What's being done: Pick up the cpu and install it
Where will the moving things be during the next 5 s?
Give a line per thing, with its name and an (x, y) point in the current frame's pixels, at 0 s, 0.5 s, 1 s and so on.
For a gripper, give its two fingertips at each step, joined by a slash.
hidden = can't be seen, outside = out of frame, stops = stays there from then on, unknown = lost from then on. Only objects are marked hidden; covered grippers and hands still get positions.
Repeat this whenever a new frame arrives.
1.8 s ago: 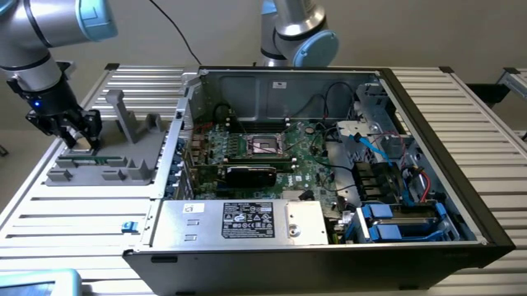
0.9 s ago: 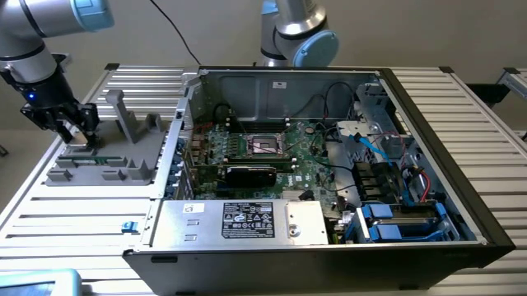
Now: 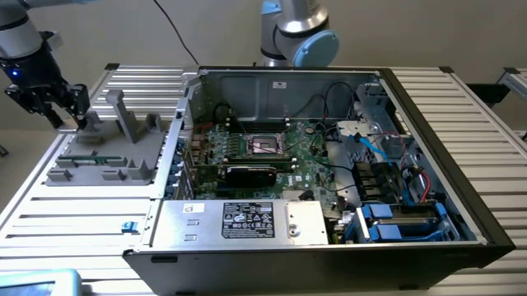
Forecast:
square silver CPU chip: (70, 125) (66, 119) (61, 111) (57, 103) (57, 93) (60, 86) (65, 76) (70, 66) (77, 59) (88, 55) (102, 54)
gripper: (83, 127)/(61, 127) (78, 119)/(56, 119) (74, 111)/(50, 111) (71, 102)/(47, 102) (71, 94)/(47, 93) (76, 86)/(50, 85) (79, 78)/(53, 76) (85, 69)/(58, 67) (92, 60)/(64, 58) (103, 57)/(75, 55) (116, 57)/(89, 55)

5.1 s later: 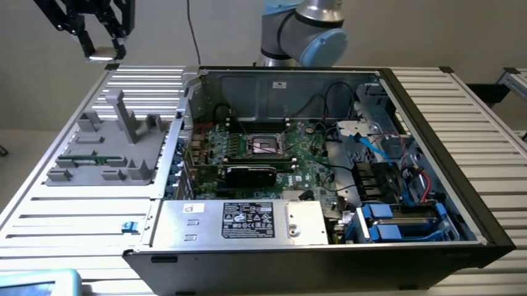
square silver CPU chip: (105, 54) (118, 54) (131, 54) (144, 54) (156, 55) (168, 54) (179, 54) (189, 55) (200, 56) (209, 56) (218, 57)
gripper: (119, 57)/(92, 55) (133, 57)/(105, 55) (146, 57)/(119, 55) (159, 57)/(132, 55) (172, 57)/(145, 55) (183, 57)/(156, 56) (193, 57)/(166, 56) (204, 57)/(177, 56) (214, 58)/(188, 57) (223, 58)/(196, 57) (232, 59)/(206, 58)

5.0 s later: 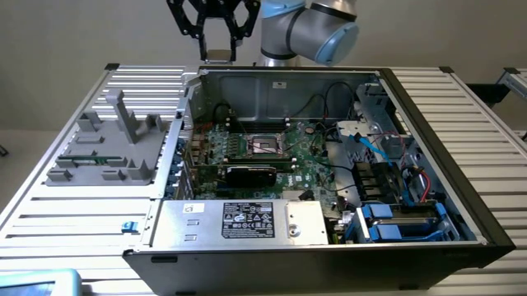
square silver CPU chip: (218, 57) (228, 57) (237, 59) (245, 61) (253, 65) (258, 69) (260, 74) (263, 77) (265, 79) (265, 83) (265, 84)
gripper: (232, 59)/(206, 58) (241, 60)/(215, 59) (250, 61)/(224, 60) (258, 63)/(232, 62) (265, 67)/(240, 66) (271, 71)/(247, 71) (272, 75)/(248, 75) (275, 79)/(250, 78) (277, 82)/(253, 82) (277, 84)/(253, 84) (276, 86)/(253, 86)

